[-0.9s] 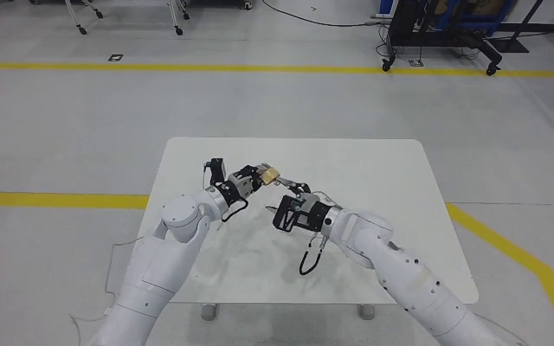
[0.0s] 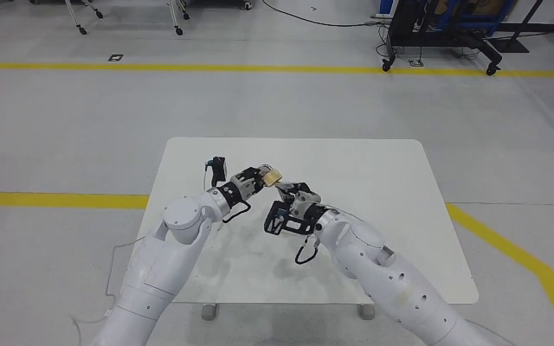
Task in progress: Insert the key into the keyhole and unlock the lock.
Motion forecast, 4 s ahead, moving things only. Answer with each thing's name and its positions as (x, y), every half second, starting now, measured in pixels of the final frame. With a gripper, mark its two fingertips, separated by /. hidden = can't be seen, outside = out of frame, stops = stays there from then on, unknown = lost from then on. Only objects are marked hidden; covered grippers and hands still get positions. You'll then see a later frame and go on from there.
brass padlock: (270, 176) (272, 169) (274, 164) (286, 183) (298, 201) (304, 208) stops
small metal key: (278, 183) (282, 176) (286, 172) (296, 192) (306, 211) (310, 218) stops
robot's left gripper: (273, 168)/(273, 168) (272, 166)/(272, 165) (271, 165)/(271, 164) (269, 162)/(269, 162) (297, 190)/(298, 190) (303, 203)/(303, 203) (294, 211)/(310, 187) (249, 175)/(250, 146) (223, 158)/(234, 147)
robot's right gripper: (277, 183)/(278, 183) (287, 169)/(288, 169) (284, 171)/(284, 170) (277, 189)/(311, 151) (324, 167)/(372, 136) (324, 167)/(372, 136) (324, 167)/(372, 136) (338, 155)/(392, 127) (364, 142)/(424, 119)

